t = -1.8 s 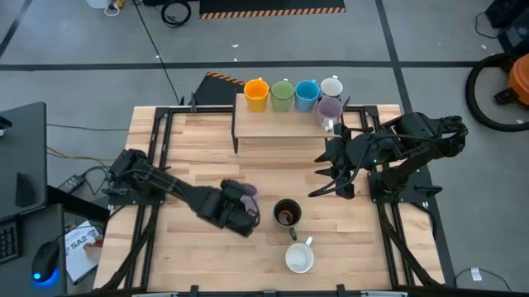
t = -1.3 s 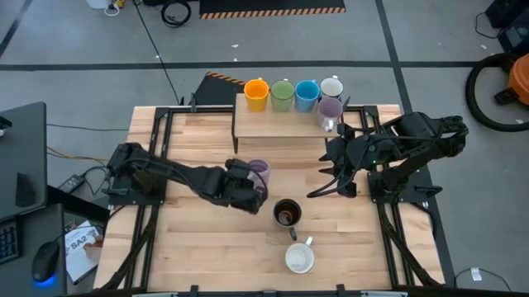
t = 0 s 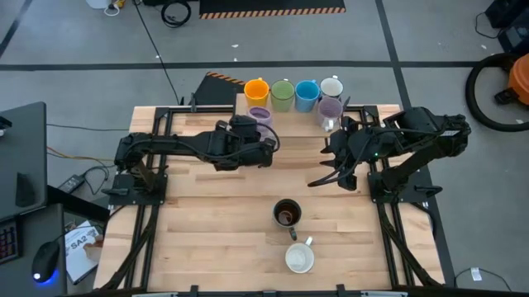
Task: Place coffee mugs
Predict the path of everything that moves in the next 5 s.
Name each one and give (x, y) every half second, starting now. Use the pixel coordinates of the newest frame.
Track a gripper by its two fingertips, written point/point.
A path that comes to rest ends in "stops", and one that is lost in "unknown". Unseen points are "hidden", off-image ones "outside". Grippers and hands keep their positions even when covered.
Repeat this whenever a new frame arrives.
robot's left gripper: (252, 124)/(255, 125) (252, 120)/(255, 121) (252, 121)/(255, 122) (247, 130)/(251, 131) (247, 129)/(251, 130) (249, 129)/(253, 129) (250, 127)/(257, 129) (254, 118)/(261, 122) (269, 113)/(274, 119) (276, 148)/(276, 157) (269, 189)/(268, 197)
robot's right gripper: (320, 163)/(321, 153) (320, 163)/(321, 153) (319, 164)/(320, 154) (318, 165)/(319, 155) (317, 165)/(317, 155) (317, 166)/(317, 155) (317, 166)/(317, 156) (316, 166)/(317, 156) (320, 167)/(320, 156) (318, 172)/(318, 161) (308, 185)/(310, 175)

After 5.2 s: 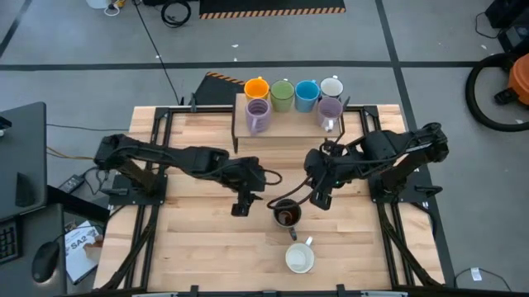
dark grey-green mug: (287, 215) (287, 215) (287, 215) (287, 215) (287, 215) (287, 214) (287, 210) (287, 205) (285, 169) (286, 141) (289, 126)
robot's left gripper: (264, 191)/(263, 199) (244, 181)/(244, 189) (225, 165)/(227, 172) (216, 162)/(218, 169) (211, 155)/(214, 162) (209, 153)/(212, 159) (209, 152)/(212, 158) (207, 150)/(210, 157) (202, 145)/(205, 152) stops
robot's right gripper: (306, 184)/(309, 175) (293, 196)/(296, 187) (275, 205)/(276, 196) (277, 205)/(275, 193) (282, 207)/(280, 197) (285, 206)/(284, 198) (286, 205)/(286, 200) (286, 197)/(286, 194) (283, 157)/(284, 154) (289, 126)/(290, 124) (291, 116)/(292, 114)

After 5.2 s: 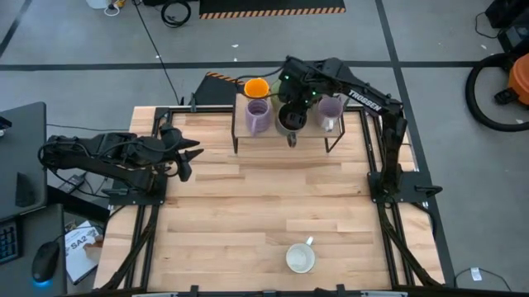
robot's left gripper: (200, 143)/(204, 150) (200, 142)/(204, 148) (200, 142)/(204, 148) (200, 142)/(204, 148) (200, 143)/(204, 149) (200, 143)/(204, 149) (200, 143)/(204, 149) (200, 143)/(204, 149) (201, 146)/(204, 153) (201, 147)/(204, 153) (204, 155)/(207, 159)
robot's right gripper: (291, 111)/(292, 109) (286, 111)/(287, 109) (288, 108)/(290, 105) (288, 108)/(290, 104) (288, 109)/(290, 104) (288, 110)/(291, 104) (288, 103)/(290, 97) (288, 108)/(291, 102) (278, 141)/(280, 135) (279, 173)/(280, 165) (284, 203)/(282, 194)

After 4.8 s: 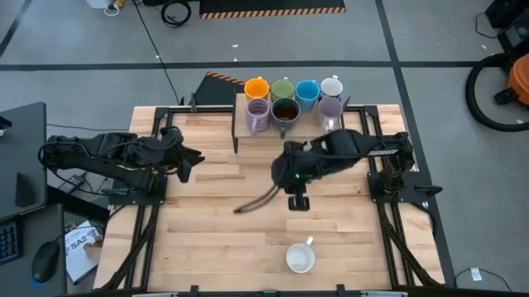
robot's left gripper: (202, 153)/(205, 158) (214, 154)/(217, 157) (227, 162)/(230, 164) (225, 180)/(228, 183) (222, 190)/(224, 194) stops
robot's right gripper: (280, 188)/(279, 179) (311, 237)/(307, 228) (328, 264)/(324, 256) (320, 281)/(314, 273) (319, 249)/(315, 241) (309, 238)/(306, 230) (319, 255)/(316, 247) (329, 264)/(325, 256) (301, 251)/(296, 243) (294, 254)/(290, 244) (294, 255)/(291, 245)

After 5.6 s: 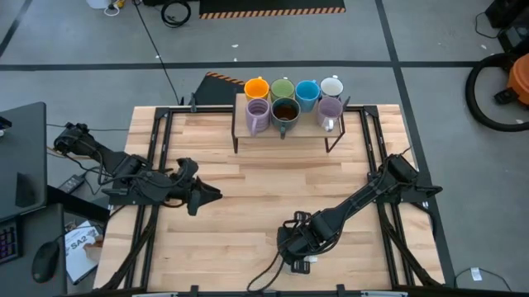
plain white mug: (298, 256) (298, 243) (304, 227) (297, 213) (290, 199) (287, 194) stops
robot's left gripper: (221, 192)/(223, 196) (221, 180)/(223, 187) (220, 171)/(222, 179) (221, 158)/(222, 165) (220, 149)/(222, 155) (224, 141)/(228, 148) (242, 123)/(248, 130) (250, 123)/(257, 128) (250, 123)/(257, 128) (252, 126)/(259, 131) (256, 128)/(262, 134)
robot's right gripper: (293, 247)/(293, 246) (299, 235)/(300, 234) (317, 220)/(318, 219) (305, 200)/(306, 199) (294, 188)/(296, 188) (294, 190)/(299, 187) (299, 186)/(304, 181) (317, 172)/(321, 166) (325, 164)/(329, 158) (320, 171)/(324, 164) (320, 173)/(324, 167)

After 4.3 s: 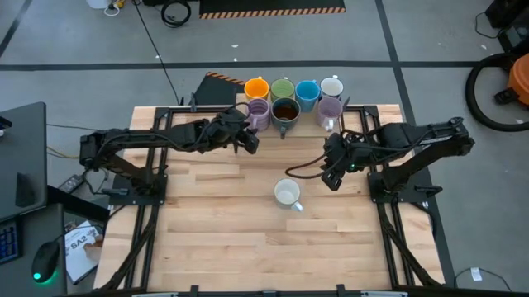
purple mug: (258, 115) (258, 115) (258, 116) (258, 116) (258, 116) (257, 118) (257, 118) (257, 121) (256, 123) (249, 119) (246, 117)
robot's left gripper: (251, 124)/(258, 129) (258, 130)/(263, 136) (249, 119)/(255, 125) (243, 92)/(250, 96) (247, 102)/(254, 106) (244, 107)/(251, 111) (244, 108)/(251, 112) (245, 109)/(249, 112) (246, 111)/(248, 112) (240, 105)/(242, 105) (235, 104)/(237, 105)

